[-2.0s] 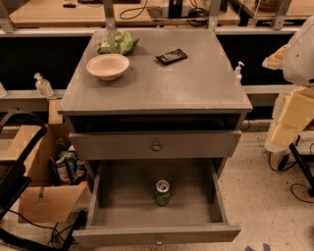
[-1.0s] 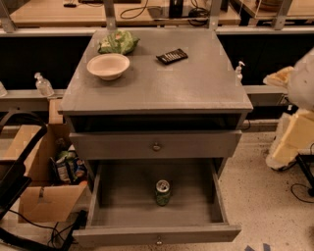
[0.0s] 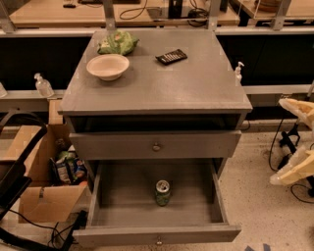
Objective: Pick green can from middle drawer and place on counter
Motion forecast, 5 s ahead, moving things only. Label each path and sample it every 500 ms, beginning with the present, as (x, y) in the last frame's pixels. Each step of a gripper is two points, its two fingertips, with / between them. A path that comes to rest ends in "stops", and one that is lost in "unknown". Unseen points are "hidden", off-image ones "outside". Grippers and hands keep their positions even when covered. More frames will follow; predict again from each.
robot gripper with yellow fingers: (280, 101)/(272, 180) (274, 111)/(263, 185) (262, 134)/(245, 196) (253, 149)/(233, 205) (249, 155)/(228, 210) (241, 157)/(216, 206) (230, 159)/(204, 204) (212, 161)/(189, 204) (197, 163)/(177, 207) (186, 167)/(169, 211) (180, 169)/(164, 213)

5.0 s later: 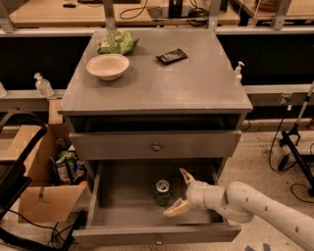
green can: (162, 193) (162, 193) (162, 193) (161, 195) (159, 197) (163, 198) (176, 192) (195, 168) (203, 154) (206, 145) (207, 121)
robot gripper with yellow fingers: (180, 169)/(164, 213) (170, 171)/(156, 213) (167, 174)/(155, 209) (161, 180)/(154, 200) (160, 181)/(154, 198) (163, 181)/(158, 200) (176, 173)/(172, 194) (197, 146)/(191, 166) (206, 132)/(199, 151) (210, 122)/(202, 141) (211, 97)/(201, 114)

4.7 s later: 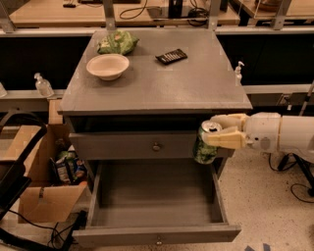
green can: (207, 142) (206, 111) (207, 87) (207, 68) (208, 48) (207, 51) (203, 56) (198, 63) (196, 65) (193, 68) (193, 68)
robot gripper with yellow fingers: (211, 119)/(203, 138) (212, 86)/(200, 102) (211, 63)/(200, 77) (210, 46)/(201, 57) (209, 28)/(203, 36) (210, 32)/(201, 40) (206, 38)/(196, 47) (201, 44)/(191, 54) (200, 46)/(188, 57) (200, 47)/(186, 59) (200, 47)/(185, 59)

